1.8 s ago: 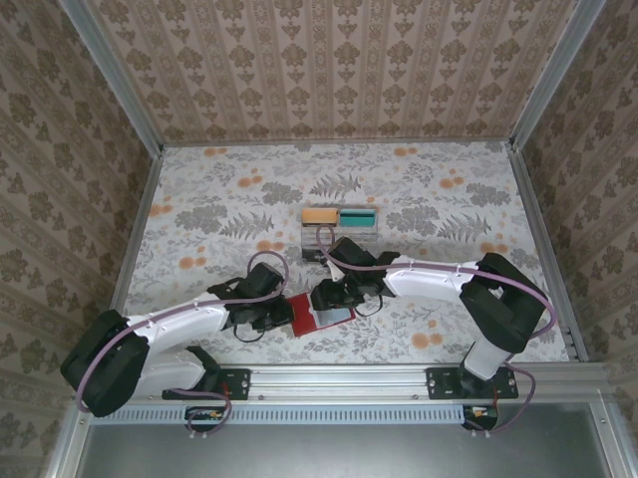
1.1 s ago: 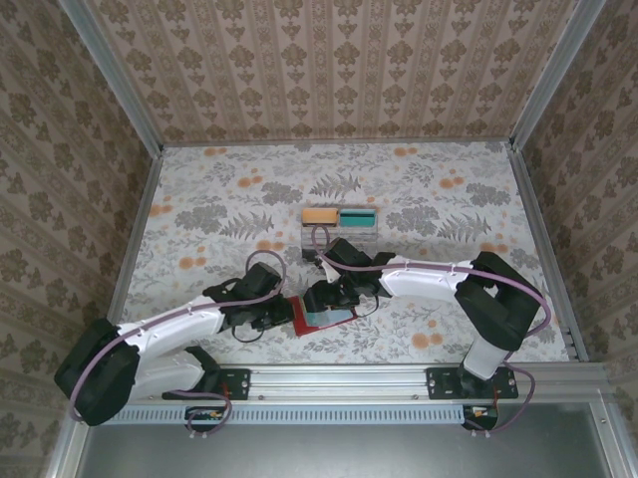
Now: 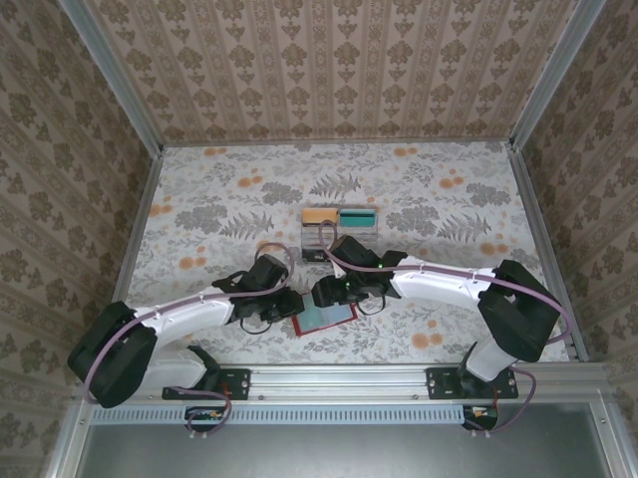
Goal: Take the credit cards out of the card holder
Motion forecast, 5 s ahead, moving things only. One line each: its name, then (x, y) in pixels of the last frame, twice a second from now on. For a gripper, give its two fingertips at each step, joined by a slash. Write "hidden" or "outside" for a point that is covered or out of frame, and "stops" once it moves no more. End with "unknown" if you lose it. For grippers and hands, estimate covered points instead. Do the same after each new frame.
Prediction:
robot's left gripper: (294, 310)/(301, 308) (297, 308)/(304, 306) (309, 305)/(309, 304) (323, 294)/(324, 294) (329, 294)/(342, 290) (304, 306)/(304, 306) (300, 313)/(300, 312) stops
robot's right gripper: (317, 300)/(335, 296) (320, 305)/(338, 301) (322, 303)/(340, 299) (336, 298)/(356, 294) (348, 295)/(368, 293) (331, 300)/(339, 299) (323, 307)/(329, 307) (323, 311)/(329, 310) (327, 309)/(328, 309) (332, 307)/(334, 308) (324, 306)/(329, 307)

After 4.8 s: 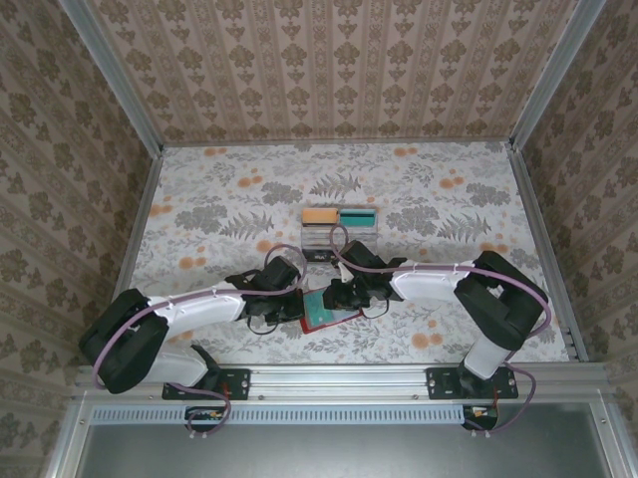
teal credit card: (318, 308) (321, 307) (330, 303) (343, 289) (347, 261) (350, 240) (352, 231) (355, 222) stops
robot's left gripper: (300, 313)/(300, 313) (300, 314)/(300, 313) (300, 314)/(300, 314) (300, 314)/(300, 314) (277, 288)/(304, 280) (256, 271)/(285, 259) (248, 261)/(278, 251) stops
robot's right gripper: (325, 305)/(330, 305) (326, 307)/(327, 307) (341, 301)/(341, 301) (353, 296)/(354, 296) (357, 269)/(358, 269) (355, 234)/(356, 234) (360, 218)/(360, 218) (363, 209)/(364, 209) (362, 215)/(362, 215) stops

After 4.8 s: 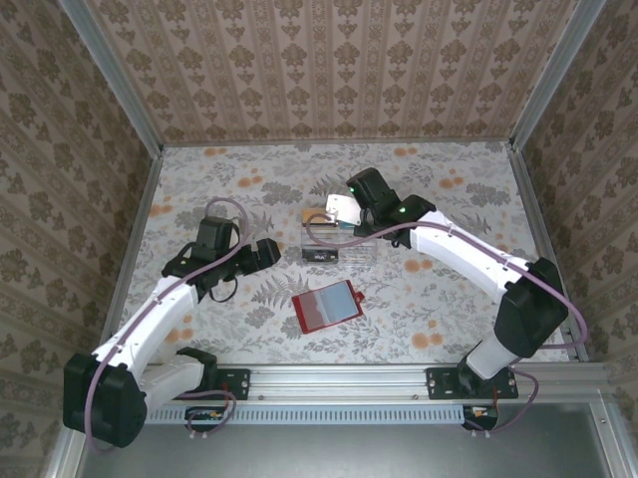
robot's left gripper: (244, 263)/(274, 252) (245, 263)/(274, 252) (243, 263)/(273, 251) (244, 264)/(273, 252) (244, 264)/(273, 252) (244, 263)/(273, 251) (245, 264)/(273, 251) (245, 264)/(274, 252) (243, 260)/(273, 247) (198, 241)/(233, 229) (177, 244)/(213, 237)
robot's right gripper: (361, 211)/(361, 210) (359, 225)/(359, 224) (359, 221)/(359, 221) (361, 218)/(361, 218) (361, 221)/(361, 221) (360, 223)/(362, 214) (360, 221)/(364, 206) (360, 214)/(366, 198) (366, 214)/(377, 194) (415, 205)/(454, 194) (436, 225)/(473, 227)

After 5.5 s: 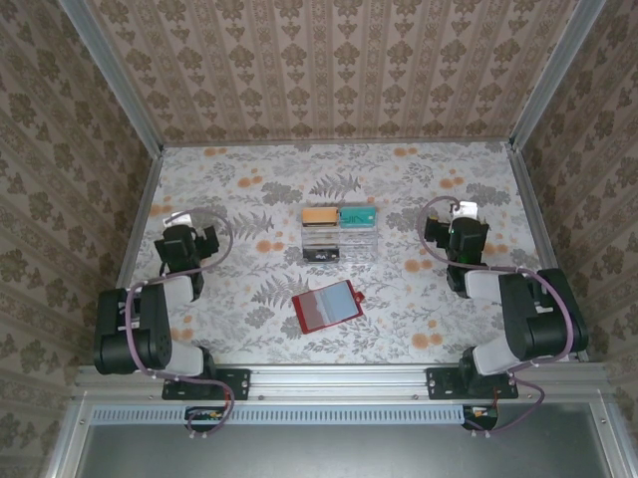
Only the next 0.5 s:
robot's left gripper: (170, 238)/(204, 230) (193, 227)/(227, 226)

